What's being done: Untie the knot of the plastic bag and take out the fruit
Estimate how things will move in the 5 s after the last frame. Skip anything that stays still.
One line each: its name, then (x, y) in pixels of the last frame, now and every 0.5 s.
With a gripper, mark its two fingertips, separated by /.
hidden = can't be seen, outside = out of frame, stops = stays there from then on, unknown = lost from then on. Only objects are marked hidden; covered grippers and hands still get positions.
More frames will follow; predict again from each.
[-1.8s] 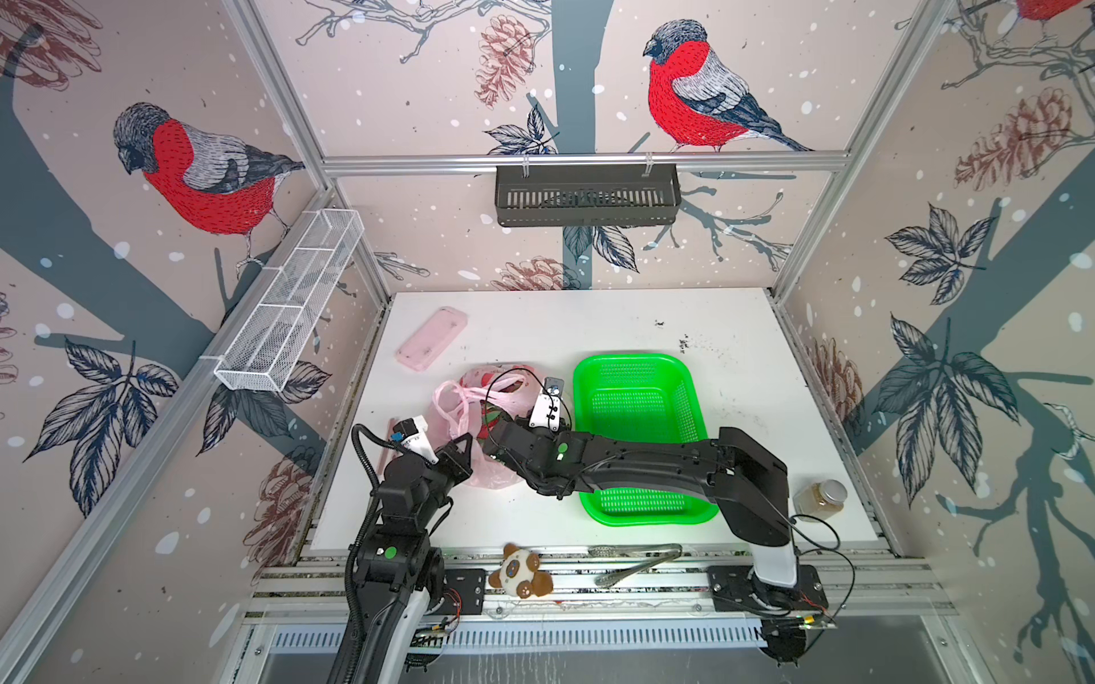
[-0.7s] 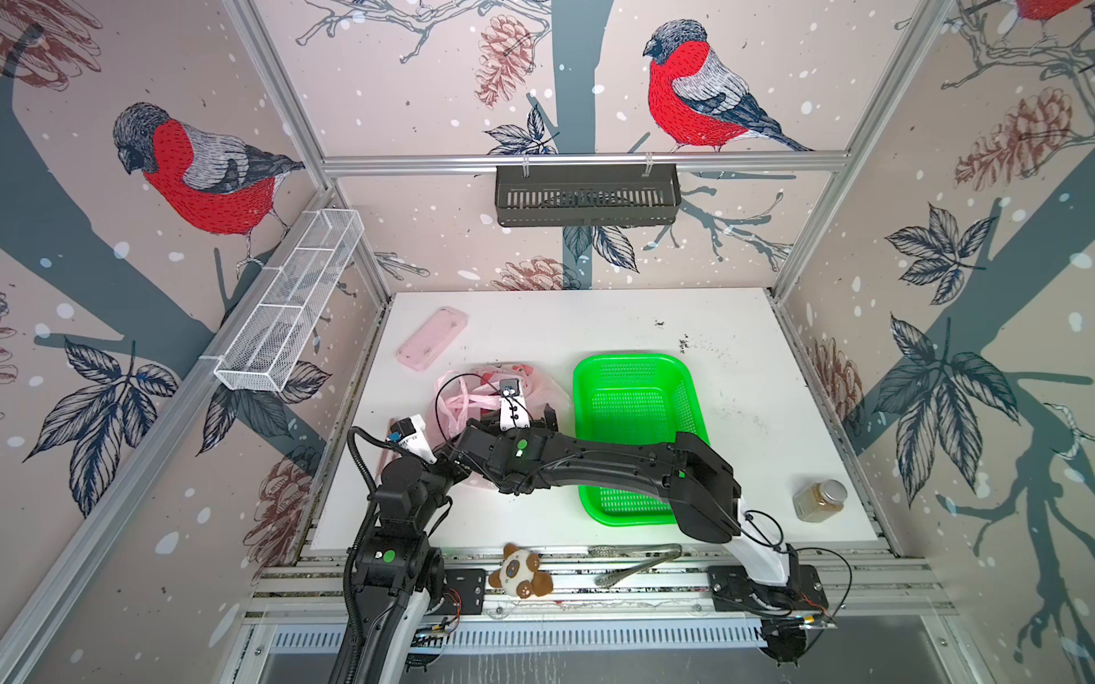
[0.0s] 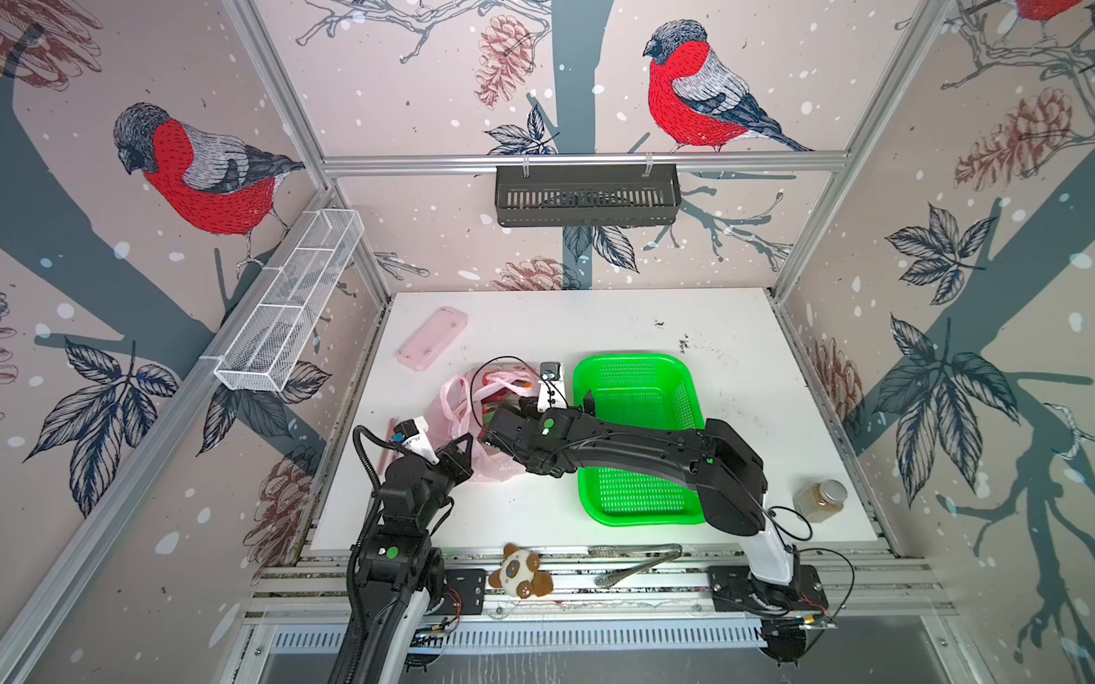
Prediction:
right gripper: (484, 431)/(489, 422) (507, 444)/(512, 435) (513, 451)/(518, 442) (503, 466)/(511, 447) (472, 470)/(488, 447) (468, 440)/(487, 419) (477, 427)/(496, 405) (484, 429)/(503, 407) stops

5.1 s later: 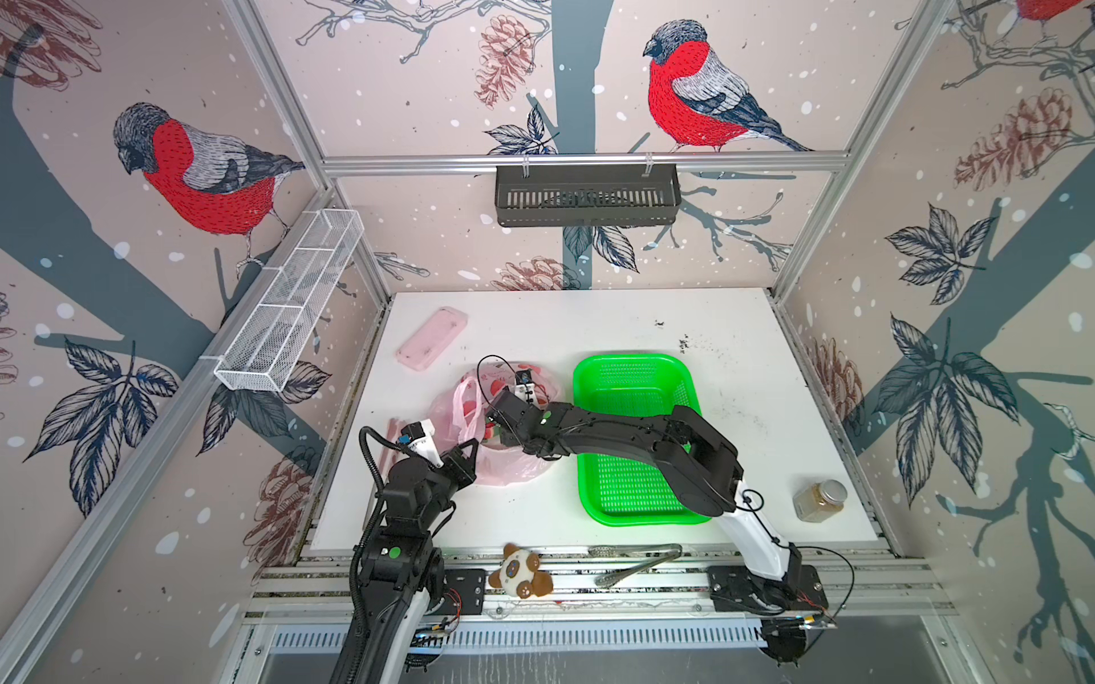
right gripper: (493, 433)/(510, 410) (493, 431)/(511, 412) (496, 433)/(516, 414) (501, 436)/(524, 418) (534, 429)/(559, 412) (579, 412)/(606, 398) (595, 403)/(622, 390) (592, 399)/(619, 387) stops

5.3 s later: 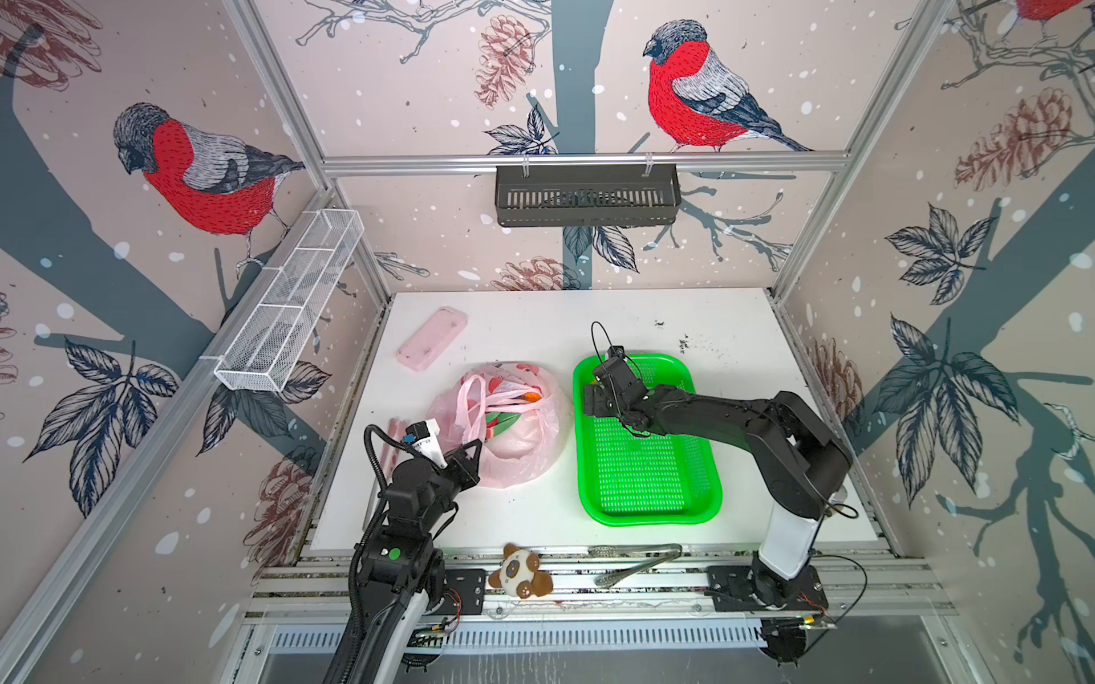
right gripper: (583, 402)/(619, 385) (576, 417)/(609, 400) (536, 425)/(566, 407) (492, 425)/(519, 405) (494, 406)/(523, 387) (501, 400)/(530, 383) stops

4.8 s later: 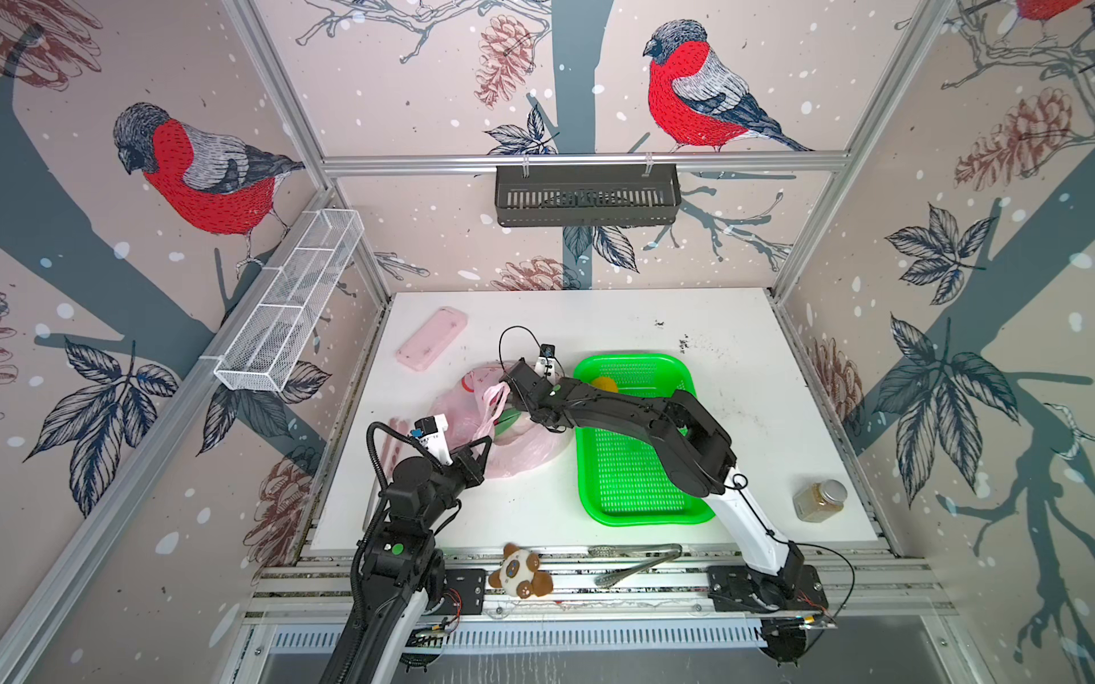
deep orange round fruit: hidden hidden hidden hidden hidden hidden hidden (532, 410) (571, 405) (602, 393) hidden
right gripper: (508, 397)/(534, 380) (508, 397)/(534, 380) (508, 397)/(532, 380) (510, 397)/(534, 380) (512, 400)/(536, 383) (510, 406)/(536, 390) (508, 416)/(534, 400) (520, 419)/(546, 404) (558, 412)/(585, 400) (597, 402)/(625, 391) (623, 404)/(650, 393)

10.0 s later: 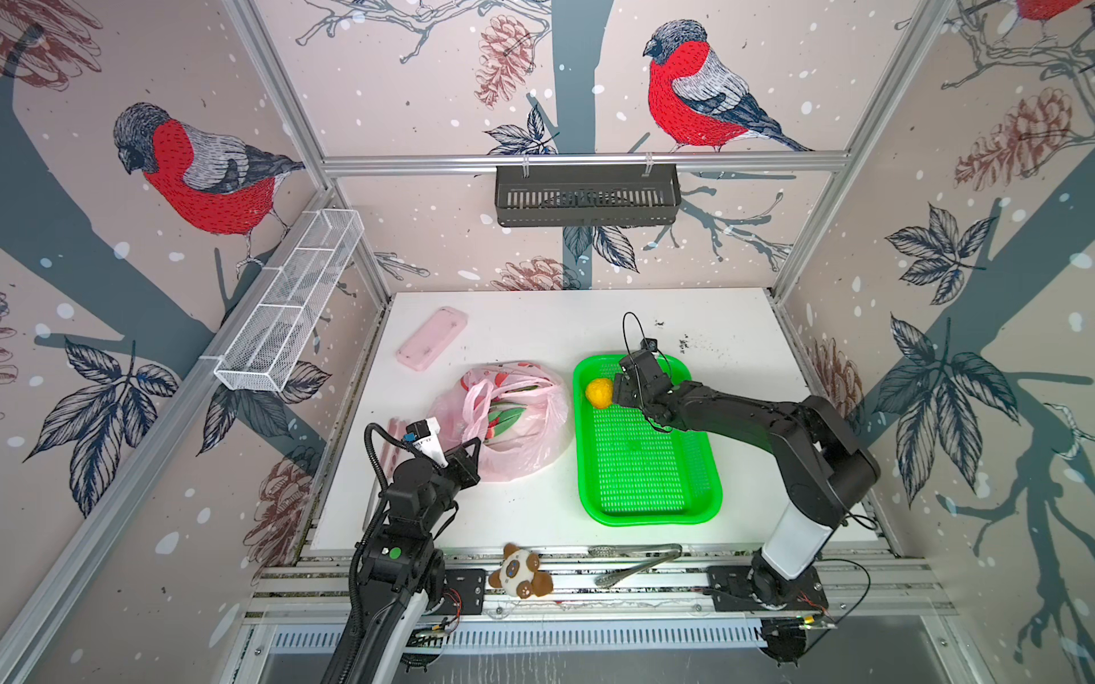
right gripper: (616, 393)/(654, 380) (615, 391)/(651, 377) (595, 390)/(628, 373) (546, 416)/(573, 395) (506, 433)/(527, 409) (495, 427)/(514, 404) (491, 422)/(509, 400) (490, 420)/(506, 398) (490, 418)/(504, 399) (492, 416)/(503, 401) (498, 421)/(507, 410)

